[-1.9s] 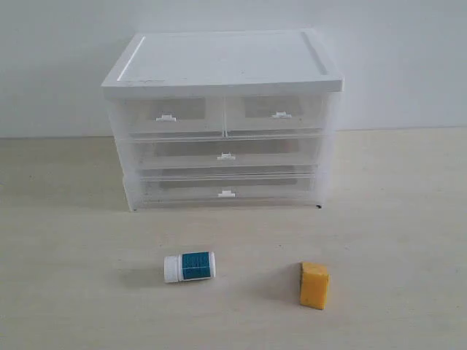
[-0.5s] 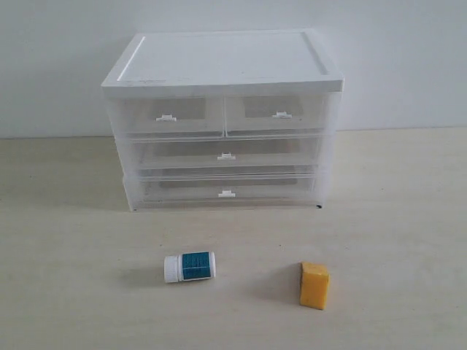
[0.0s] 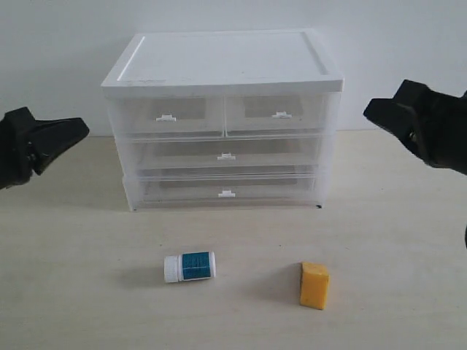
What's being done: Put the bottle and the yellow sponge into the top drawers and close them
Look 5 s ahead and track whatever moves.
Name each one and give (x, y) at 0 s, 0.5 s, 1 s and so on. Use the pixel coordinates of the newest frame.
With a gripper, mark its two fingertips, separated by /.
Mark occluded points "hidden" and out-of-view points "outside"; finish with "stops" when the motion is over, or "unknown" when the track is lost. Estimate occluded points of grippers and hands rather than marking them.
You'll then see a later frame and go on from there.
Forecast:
white and clear plastic cabinet: (223, 120) (223, 120) (223, 120) (223, 120) (223, 120) (216, 121) stops
small clear plastic drawer: (276, 113) (276, 113) (276, 113) (276, 113) (276, 113) (268, 116) (267, 122) (269, 128) stops
small clear plastic drawer: (169, 116) (169, 116) (169, 116) (169, 116) (169, 116) (159, 117) stops
robot's left gripper: (88, 128)/(89, 127) (126, 126)/(126, 125) (135, 117)/(135, 116) (145, 120)/(145, 119) (144, 124)/(144, 123) (138, 124)/(138, 123) (158, 130)/(159, 129) (158, 129)/(158, 128) stops
robot's right gripper: (368, 106)/(368, 106) (326, 115)/(328, 116) (279, 107)/(297, 122) (272, 107)/(286, 125) (281, 113)/(284, 117) (273, 125)/(274, 126) (263, 154)/(264, 155) (246, 195)/(247, 195) (219, 283)/(227, 282) (145, 318)/(174, 290) (222, 44)/(266, 47)

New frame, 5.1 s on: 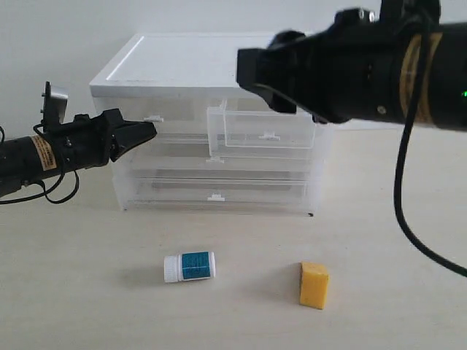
robot's right gripper: (245, 80)/(278, 83) (249, 144)/(271, 164) (244, 130)/(264, 150) (257, 130)/(278, 149) (256, 132)/(275, 152) (262, 133)/(267, 137) (259, 146)/(263, 150) (250, 156)/(263, 164) (193, 244)/(226, 247) (144, 270)/(179, 241) (180, 284)/(203, 247)

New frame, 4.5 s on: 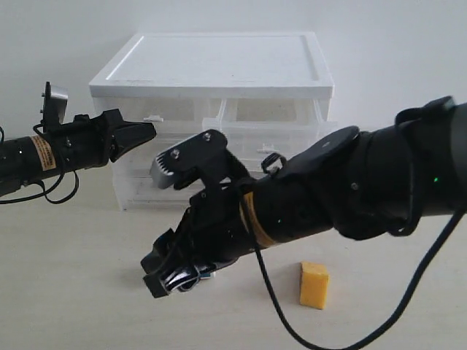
white bottle with teal label: (190, 267) (190, 267) (190, 267) (189, 268) (180, 277) (154, 293) hidden hidden hidden hidden hidden
robot's right gripper: (144, 270)/(179, 241) (180, 284)/(203, 247) (195, 284)/(211, 246) (195, 289)/(199, 250) (186, 294)/(188, 267) (160, 282)/(164, 249) (219, 120)/(228, 83) (273, 118)/(278, 88) (262, 112)/(268, 80) stops

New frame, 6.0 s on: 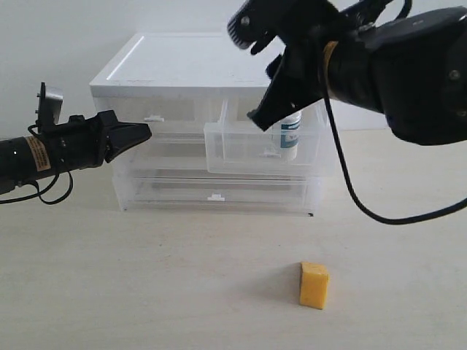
white bottle with teal label: (289, 136) (289, 136) (285, 134) (304, 134) (303, 134) (303, 133) (263, 139) (259, 143) (259, 139) (261, 120) (263, 109)
small clear plastic drawer: (271, 138) (271, 138) (271, 138) (271, 138) (271, 138) (271, 138) (271, 138) (271, 138) (271, 135) (270, 122) (270, 115)
robot's right gripper: (274, 63)/(290, 47) (307, 85)/(307, 85) (252, 113)/(252, 113) (203, 110)/(203, 110) (309, 79)/(310, 79) (322, 95)/(322, 95) (265, 110)/(265, 110) (268, 123)/(268, 123) (303, 154)/(303, 154) (287, 120)/(287, 120) (286, 109)/(286, 108)

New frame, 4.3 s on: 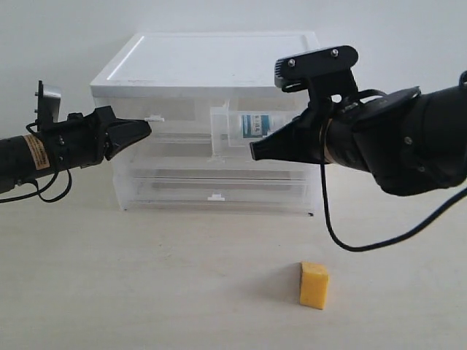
white bottle with teal label: (260, 125) (262, 113) (266, 107) stops
small clear plastic drawer: (271, 126) (270, 117) (273, 113) stops
small clear plastic drawer: (157, 117) (160, 117) (166, 116) stops
robot's left gripper: (150, 127)/(151, 126) (150, 127)/(151, 126) (150, 124)/(150, 122) (149, 118)/(151, 109) (164, 128)/(172, 106) (180, 134)/(187, 115) (175, 122)/(176, 119) (171, 127)/(171, 126) (164, 125)/(165, 119) (170, 117)/(174, 95) (176, 140)/(180, 117)
robot's right gripper: (295, 132)/(295, 132) (285, 121)/(285, 121) (291, 107)/(291, 107) (286, 110)/(286, 110) (285, 111)/(285, 111) (283, 111)/(283, 111) stops

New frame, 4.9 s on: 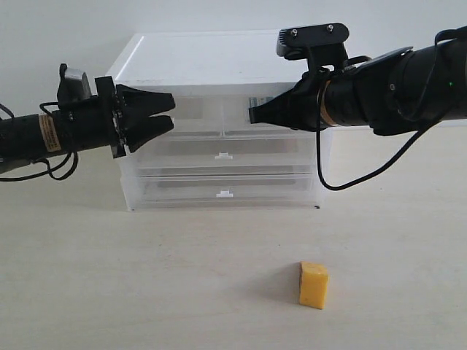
yellow sponge: (314, 285) (314, 285) (314, 285) (314, 285) (314, 285) (314, 285) (314, 285) (314, 285) hidden hidden (340, 297)
small clear plastic drawer: (167, 116) (167, 116) (167, 117) (163, 124) (159, 134) stops
robot's left gripper: (176, 122)/(178, 100) (172, 125)/(176, 103) (175, 122)/(175, 119) (170, 136)/(171, 134) (166, 162)/(167, 159) (165, 171)/(172, 148) (169, 242)/(180, 235) (259, 250)/(296, 266) (311, 278)/(353, 296) (319, 296)/(347, 306) (320, 279)/(323, 280)

